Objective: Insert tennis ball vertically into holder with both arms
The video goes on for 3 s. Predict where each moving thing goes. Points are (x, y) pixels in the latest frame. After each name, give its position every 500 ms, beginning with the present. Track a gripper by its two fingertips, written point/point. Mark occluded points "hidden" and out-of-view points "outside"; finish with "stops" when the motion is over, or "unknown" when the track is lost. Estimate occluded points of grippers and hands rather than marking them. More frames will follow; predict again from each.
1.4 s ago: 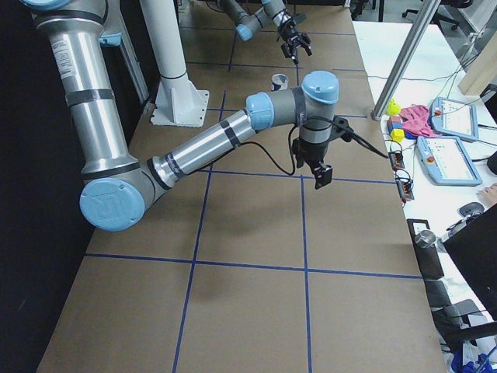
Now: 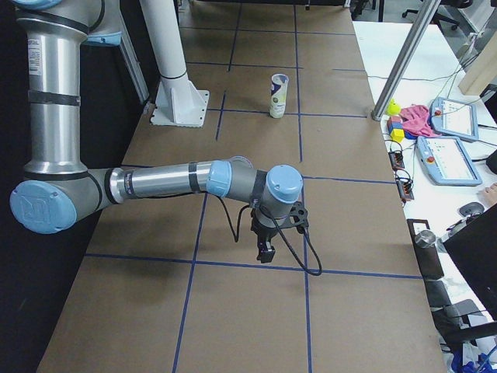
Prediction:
robot's left gripper: (308, 1)/(305, 10) outside/(283, 8) outside stops

